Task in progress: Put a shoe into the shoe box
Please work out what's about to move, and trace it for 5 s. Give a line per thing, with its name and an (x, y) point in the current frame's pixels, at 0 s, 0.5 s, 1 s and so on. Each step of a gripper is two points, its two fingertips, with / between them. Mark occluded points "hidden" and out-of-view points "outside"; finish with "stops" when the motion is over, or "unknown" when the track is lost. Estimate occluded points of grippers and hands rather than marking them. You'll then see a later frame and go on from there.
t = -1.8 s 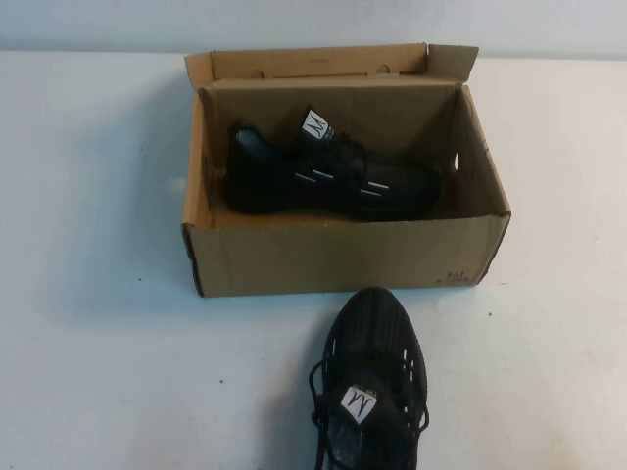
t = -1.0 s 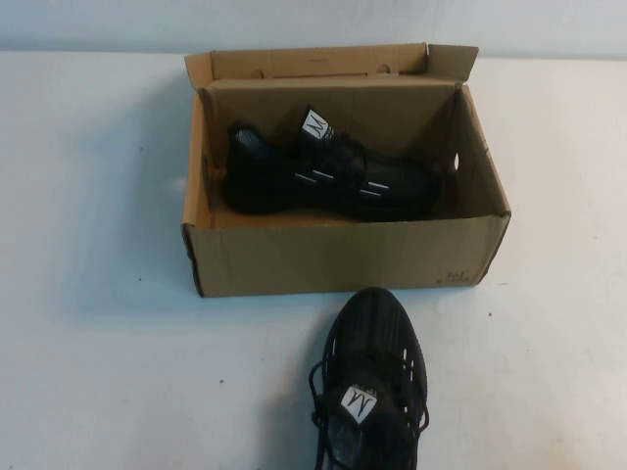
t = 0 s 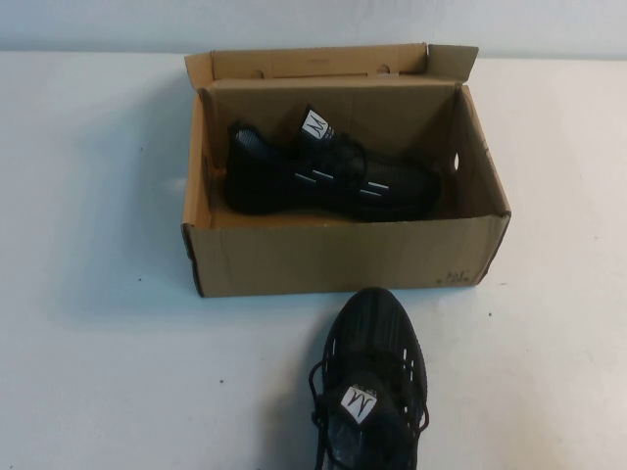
robot's right gripper: outside outside outside outside outside (517, 203)/(517, 203) (382, 406)/(395, 400) (320, 448)/(362, 434) (294, 463)/(333, 458) outside outside

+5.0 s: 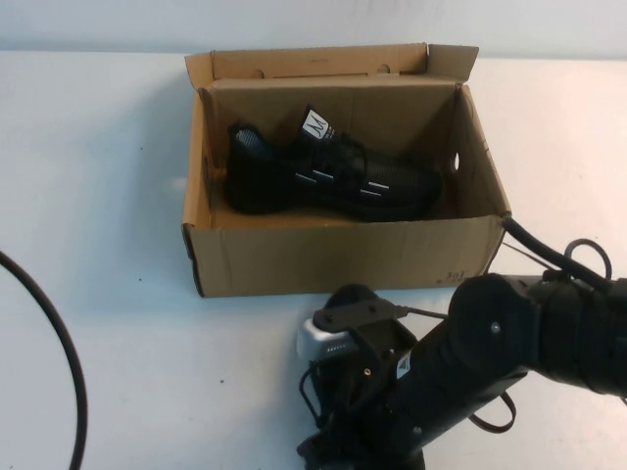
black sneaker: (364, 388) (351, 376) (342, 367) (350, 352) (364, 324) (400, 341) (410, 344) (415, 343) stops
robot's left gripper: outside outside outside (6, 345)/(7, 345) (116, 374)/(116, 374) (215, 349)/(215, 349) (210, 334)/(221, 336) (226, 315)/(259, 303) (236, 314)/(267, 296) (231, 292)/(265, 277) (275, 327)/(313, 315)
robot's right gripper: outside outside/(333, 468) (337, 466)/(340, 463) (377, 433)/(378, 428) (449, 399)/(448, 393) (489, 420)/(487, 414) (498, 420)/(497, 414) (510, 415)/(510, 409) stops

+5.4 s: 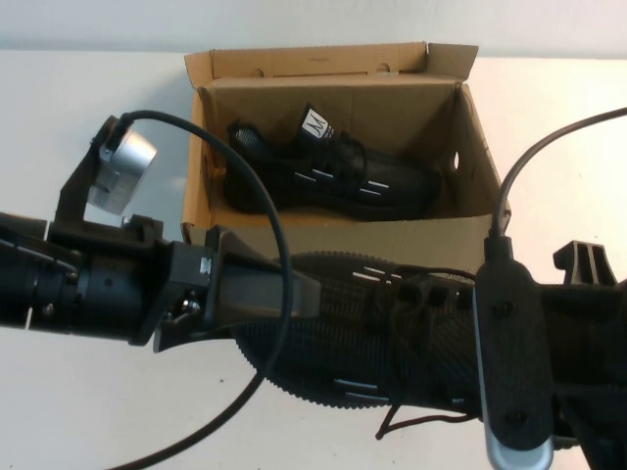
black sneaker: (415, 341) (415, 341) (416, 341) (419, 342) (422, 341) (427, 327) (430, 301) (431, 258) (421, 229) (410, 212) (412, 210)
robot's left gripper: (276, 322)/(315, 309) (277, 320)/(316, 307) (281, 316)/(317, 302) (293, 321)/(308, 315) (295, 322)/(304, 319) (294, 319)/(301, 318) (289, 295)/(296, 294) (289, 247)/(296, 246) (286, 221)/(293, 218) (287, 211)/(294, 208) (287, 211)/(294, 208)
robot's right gripper: (511, 414)/(511, 408) (511, 414)/(511, 408) (511, 414)/(511, 408) (518, 418)/(518, 411) (518, 418)/(518, 411) (496, 421)/(505, 322) (538, 321)/(579, 225) (538, 227)/(622, 203) (487, 206)/(539, 234) (452, 174)/(490, 207) (416, 159)/(444, 193)

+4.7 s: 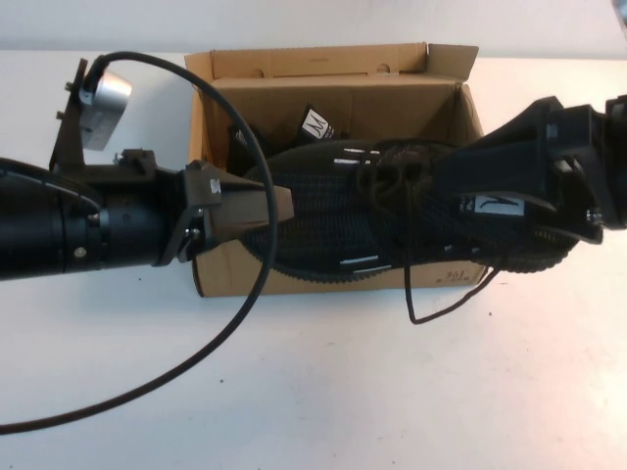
black sneaker: (410, 211) (412, 210) (420, 212) (427, 215) (437, 221) (450, 198) (431, 135) (357, 134) (341, 166) (328, 195) (320, 211)
robot's left gripper: (287, 212)/(294, 208) (287, 210)/(294, 207) (289, 212)/(296, 209) (297, 220)/(305, 217) (293, 228)/(319, 215) (239, 223)/(270, 206) (172, 243)/(173, 243) (127, 248)/(128, 248) stops
robot's right gripper: (442, 172)/(479, 204) (400, 183)/(428, 210) (385, 204)/(408, 221) (397, 208)/(400, 210) (398, 213)/(402, 215) (436, 182)/(439, 184) (414, 87)/(416, 90) (321, 101)/(324, 104) (306, 144)/(309, 147) (299, 173)/(302, 175) (295, 200)/(298, 203)

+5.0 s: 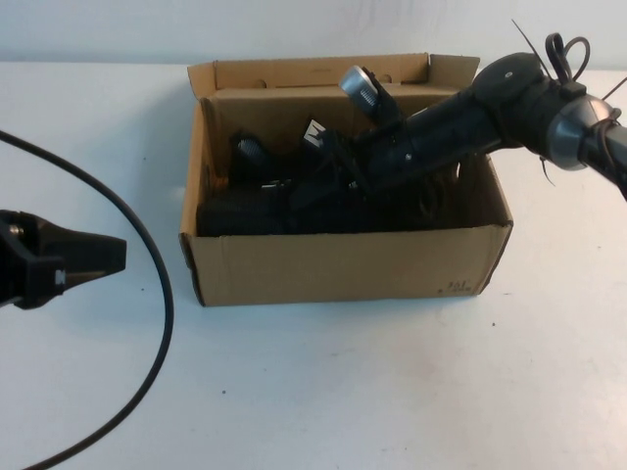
black sneaker: (320, 211) (322, 211) (325, 206) (332, 213) (345, 219) (359, 216) (358, 212) (356, 208) stops
black sneaker: (330, 187) (330, 187) (330, 187) (330, 187) (336, 185) (346, 181) (344, 177) (343, 174) stops
cardboard shoe box: (342, 181) (342, 180) (343, 180) (343, 180) (350, 179) (363, 176) (363, 172) (363, 168) stops
robot's left gripper: (126, 249)/(126, 249) (126, 249)/(127, 249) (128, 252)/(128, 252) (129, 255)/(129, 255) (129, 255)/(130, 255) (129, 255)/(130, 255) (130, 255)/(130, 255) (133, 265)/(133, 265) (83, 301)/(84, 301) (69, 180)/(69, 181) (94, 122)/(94, 122)
robot's right gripper: (295, 200)/(298, 203) (286, 198)/(306, 214) (288, 173)/(311, 190) (293, 182)/(316, 201) (308, 216)/(333, 231) (325, 223)/(352, 232) (348, 191)/(376, 193) (387, 137)/(399, 136) outside outside outside

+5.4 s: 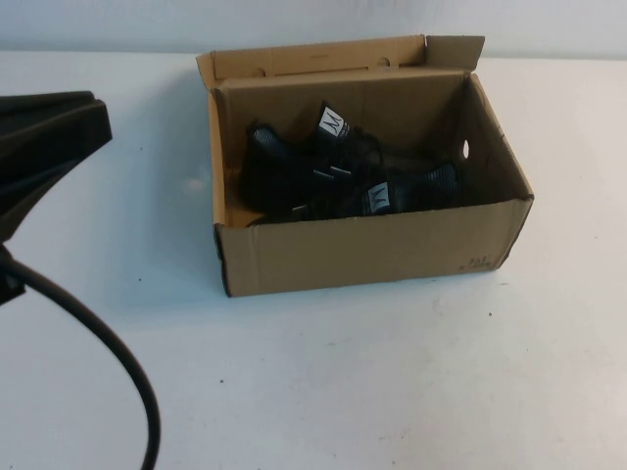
robot's left gripper: (95, 124)/(95, 124) (91, 119)/(92, 119) (82, 109)/(82, 109) outside outside outside outside outside stops

